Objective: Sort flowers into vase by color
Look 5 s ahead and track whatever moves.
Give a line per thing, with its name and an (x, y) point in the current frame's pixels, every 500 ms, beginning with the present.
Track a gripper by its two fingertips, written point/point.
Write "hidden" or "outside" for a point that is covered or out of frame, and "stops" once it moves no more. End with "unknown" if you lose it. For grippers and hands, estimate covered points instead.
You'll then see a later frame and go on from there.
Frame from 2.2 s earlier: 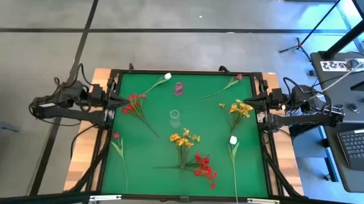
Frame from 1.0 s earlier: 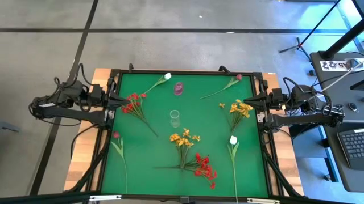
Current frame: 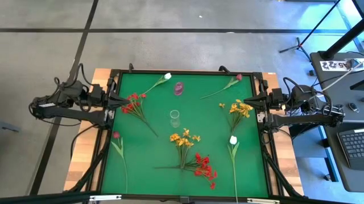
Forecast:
robot's left gripper: (129, 103)/(129, 103) (129, 103)/(129, 103) (129, 103)/(129, 103) (129, 103)/(129, 103) (129, 103)/(129, 103) (130, 102)/(130, 102) (130, 101)/(130, 101) (129, 101)/(129, 101) (127, 98)/(127, 98) (137, 90)/(137, 90) (146, 99)/(146, 99)

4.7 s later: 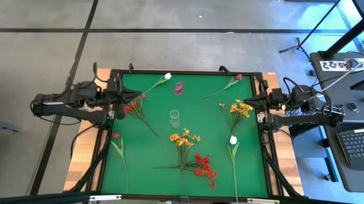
robot's left gripper: (142, 94)/(142, 94) (144, 102)/(144, 102) (153, 111)/(153, 111) (157, 125)/(157, 128) (139, 114)/(143, 116) (138, 112)/(143, 114) (140, 114)/(145, 116) (138, 117)/(144, 119) (141, 120)/(146, 121) (143, 121)/(146, 123) (140, 108)/(144, 109)

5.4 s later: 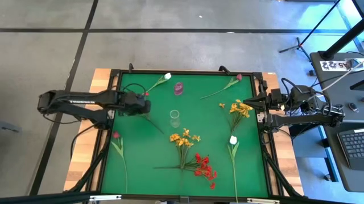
red flower bunch: (140, 111) (140, 111) (140, 111) (146, 104) (155, 94) (160, 93) (162, 94) (164, 97) (168, 99) (172, 105) (176, 110)
robot's left gripper: (140, 113)/(144, 112) (145, 114)/(149, 112) (144, 119)/(148, 117) (145, 119)/(146, 118) (152, 102)/(152, 102) (156, 94)/(156, 94) (167, 103)/(167, 103) (168, 105)/(168, 105) (172, 104)/(172, 104) (171, 106)/(174, 111) (163, 104)/(166, 114)

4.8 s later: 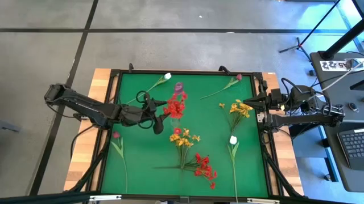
red flower bunch: (176, 109) (176, 112) (176, 115) stops
dark pink tulip: (121, 154) (121, 154) (121, 154) (121, 154) (121, 154) (126, 151) (145, 137) (153, 115) (154, 102) (153, 96) (156, 93)
robot's left gripper: (168, 103)/(172, 112) (148, 112)/(152, 121) (127, 139)/(133, 145) (113, 153)/(121, 157) (118, 156)/(127, 159) (121, 153)/(124, 154) (142, 143)/(142, 143) (160, 120)/(160, 120) (162, 106)/(163, 106) (162, 102)/(162, 102) (167, 101)/(167, 101)
robot's right gripper: (244, 103)/(243, 102) (244, 103)/(243, 102) (244, 103)/(243, 102) (244, 103)/(243, 102) (244, 103)/(243, 102) (244, 103)/(243, 102) (244, 103)/(243, 102) (244, 103)/(243, 102) (242, 105)/(242, 104) (237, 110)/(237, 109) (236, 109)/(236, 108)

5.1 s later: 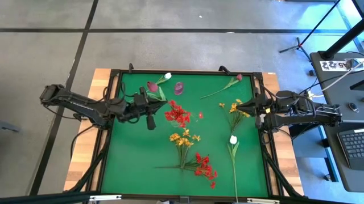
dark pink tulip: (156, 93) (164, 101) (164, 103) (164, 101) (166, 97) (167, 94) (169, 93) stops
dark pink tulip: (227, 86) (227, 86) (227, 86) (227, 86) (227, 86) (227, 86) (227, 86) (227, 84) (226, 79) (226, 73) (227, 72)
robot's left gripper: (167, 101)/(167, 101) (173, 105)/(173, 107) (168, 106)/(171, 113) (155, 101)/(159, 112) (146, 100)/(152, 110) (146, 101)/(152, 110) (147, 102)/(152, 112) (147, 103)/(152, 112) (147, 103)/(152, 112) (148, 105)/(152, 114) (153, 111)/(156, 121)
robot's right gripper: (236, 108)/(236, 107) (236, 108)/(236, 107) (236, 108)/(236, 107) (237, 98)/(237, 97) (236, 94)/(237, 93) (232, 91)/(238, 90) (224, 83)/(232, 85) (224, 82)/(231, 84) (225, 85)/(227, 86) (222, 79)/(222, 79) (225, 75)/(225, 75)

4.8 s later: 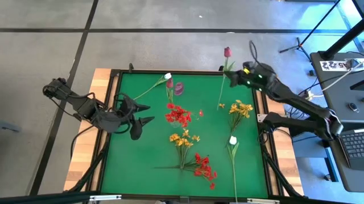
dark pink tulip: (226, 70) (229, 76) (213, 81) (189, 86) (182, 88) (177, 91) (147, 86) (131, 100) (150, 87) (158, 88) (167, 90)
robot's left gripper: (150, 108)/(154, 118) (160, 113)/(161, 124) (178, 105)/(179, 116) (179, 101)/(180, 113) (178, 96)/(180, 105) (178, 101)/(178, 101) (154, 98)/(154, 99) (145, 105)/(145, 105) (157, 93)/(157, 93) (167, 95)/(167, 95) (171, 99)/(171, 99)
robot's right gripper: (225, 72)/(225, 72) (225, 81)/(225, 81) (207, 89)/(207, 89) (184, 97)/(184, 97) (179, 99)/(179, 99) (181, 103)/(180, 98) (198, 112)/(195, 98) (206, 123)/(207, 112) (214, 121)/(215, 111) stops

